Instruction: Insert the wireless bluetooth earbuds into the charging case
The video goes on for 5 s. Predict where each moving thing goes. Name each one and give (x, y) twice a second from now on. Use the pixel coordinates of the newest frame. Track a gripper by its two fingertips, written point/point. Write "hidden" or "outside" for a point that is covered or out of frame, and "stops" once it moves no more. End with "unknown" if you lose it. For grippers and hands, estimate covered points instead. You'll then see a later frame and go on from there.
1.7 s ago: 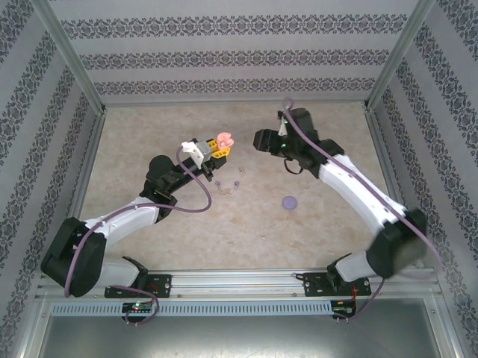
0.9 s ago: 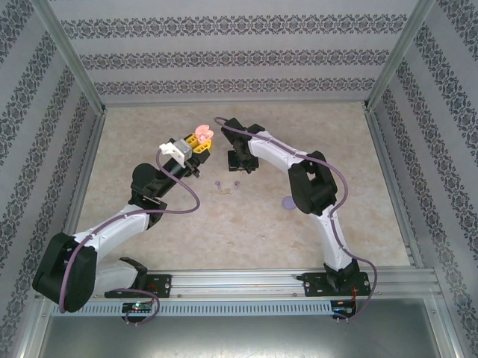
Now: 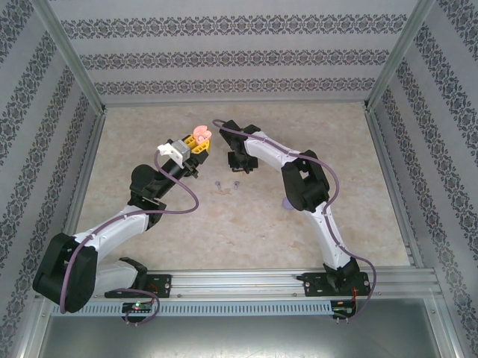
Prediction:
pink charging case: (202, 135) (202, 136) (207, 136) (216, 141) (219, 142) (221, 141) (221, 141) (222, 143) (223, 144) (224, 145) (226, 148)
pink earbud: (241, 172) (242, 170) hidden hidden hidden hidden hidden hidden hidden hidden (225, 147)
robot's left gripper: (204, 136)/(208, 140) (205, 137)/(208, 141) (208, 138)/(212, 142) (218, 146)/(221, 150) (223, 144)/(226, 149) (225, 144)/(227, 149) (225, 144)/(227, 149) (225, 145)/(227, 150) (225, 146)/(227, 151) (224, 145)/(227, 150) (227, 150)/(230, 154)
robot's right gripper: (240, 170)/(246, 170) (243, 170)/(246, 169) (251, 138)/(254, 138) (244, 121)/(249, 120) (227, 136)/(232, 134) (226, 133)/(230, 131) (224, 136)/(228, 135) (224, 140)/(227, 139) (222, 142)/(229, 140) (234, 116)/(247, 113) (220, 128)/(220, 128)

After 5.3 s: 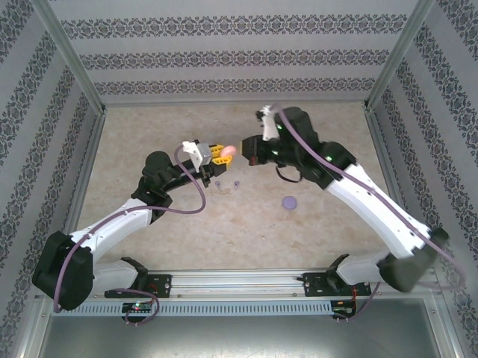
pink charging case: (228, 151) (210, 164) hidden hidden (187, 190) stops
purple charging case: (289, 203) (289, 203) (289, 203) (289, 203) (289, 203) (289, 203) (279, 204) (280, 205) (280, 205) (279, 205) (276, 203)
robot's left gripper: (229, 152)/(232, 156) (211, 166)/(214, 168) (188, 197)/(191, 196) (190, 190)/(194, 189) (169, 186)/(186, 179) (164, 156)/(184, 150) (170, 158)/(188, 149) (172, 151)/(188, 141) (176, 144)/(193, 137) (179, 144)/(197, 138) (179, 146)/(197, 139)
robot's right gripper: (242, 146)/(243, 146) (266, 164)/(276, 166) (278, 174)/(294, 179) (282, 182)/(301, 188) (285, 187)/(304, 192) (280, 193)/(298, 198) (267, 200)/(286, 204) (271, 194)/(291, 195) (271, 205)/(290, 202) (272, 206)/(286, 203) (272, 208)/(283, 206)

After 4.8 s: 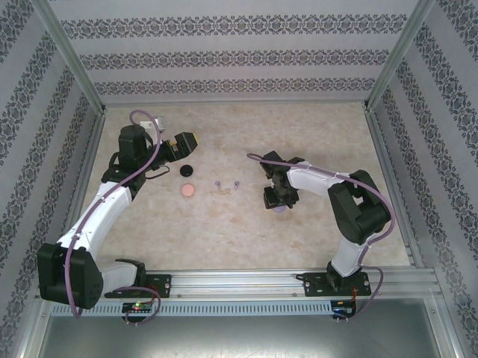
purple charging case: (279, 206) (272, 198) (263, 175) (254, 152) (251, 147) (250, 146) (249, 145) stops
robot's left gripper: (180, 145)/(197, 139) (186, 153)/(202, 148) (214, 165)/(229, 169) (227, 162)/(241, 166) (235, 149)/(244, 151) (237, 146)/(246, 149) (238, 146)/(247, 149) (241, 145)/(247, 148) (243, 146)/(247, 147) stops
robot's right gripper: (272, 206)/(284, 204) (266, 196)/(277, 197) (261, 150)/(269, 158) (253, 140)/(257, 151) (248, 139)/(252, 150) (248, 138)/(252, 149) (248, 139)/(252, 150) (246, 139)/(249, 150) (244, 139)/(248, 150) (244, 139)/(248, 150) (246, 132)/(251, 148)

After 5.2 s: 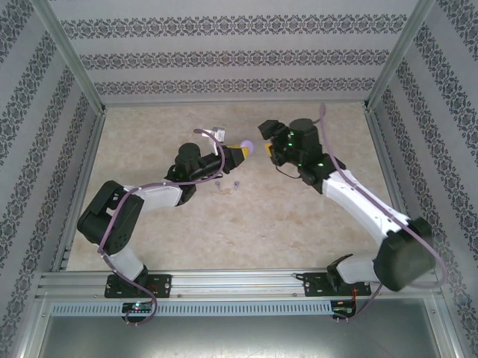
purple charging case: (246, 148) (246, 152) (249, 158) (248, 158) (249, 156) (249, 155) (249, 155) (249, 155) (249, 154) (254, 153) (255, 156)
robot's left gripper: (245, 149)/(247, 150) (246, 153)/(247, 155) (248, 159)/(249, 161) (246, 159)/(247, 161) (247, 157)/(248, 159) (247, 156)/(248, 158) (247, 155)/(248, 157) (248, 157)/(249, 159) (248, 157)/(249, 158) (239, 147)/(247, 154) (242, 141)/(249, 153)
robot's right gripper: (260, 128)/(266, 145) (273, 152)/(285, 157) (254, 163)/(265, 161) (258, 156)/(267, 155) (264, 160)/(272, 159) (256, 159)/(262, 158) (254, 155)/(259, 154) (251, 157)/(256, 157) (252, 157)/(252, 156) (259, 155)/(259, 155) (264, 151)/(264, 151)

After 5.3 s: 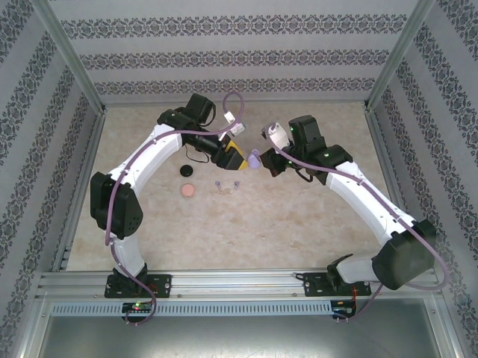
purple charging case: (255, 159) (247, 159) (246, 159) (244, 159) (210, 138) (184, 119) (175, 115) stops
robot's left gripper: (242, 156)/(246, 166) (244, 161)/(247, 169) (245, 164)/(246, 168) (242, 165)/(243, 167) (212, 143)/(214, 145) (189, 122)/(193, 124) (178, 118)/(183, 120) stops
robot's right gripper: (261, 158)/(261, 158) (252, 159)/(252, 158) (251, 158)/(251, 158) (252, 157)/(261, 150) (247, 171)/(260, 167) (218, 177)/(230, 175) (215, 181)/(227, 178) (213, 183)/(223, 181) stops

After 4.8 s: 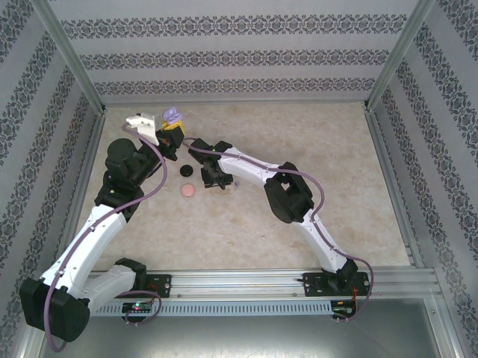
purple charging case: (172, 117) (173, 118) (173, 118) (174, 120) (183, 133) (199, 143) (217, 143) (232, 141) stops
robot's left gripper: (176, 121)/(181, 122) (177, 122)/(181, 123) (177, 122)/(181, 123) (178, 123)/(182, 125) (186, 137)/(190, 139) (202, 147)/(205, 150) (227, 150)/(230, 154) (236, 145)/(238, 149) stops
robot's right gripper: (213, 184)/(223, 183) (215, 183)/(224, 183) (217, 184)/(224, 184) (220, 184)/(223, 184) (223, 165)/(226, 165) (241, 131)/(245, 130) (238, 124)/(242, 123) (235, 135)/(239, 134) (233, 136)/(236, 135) stops

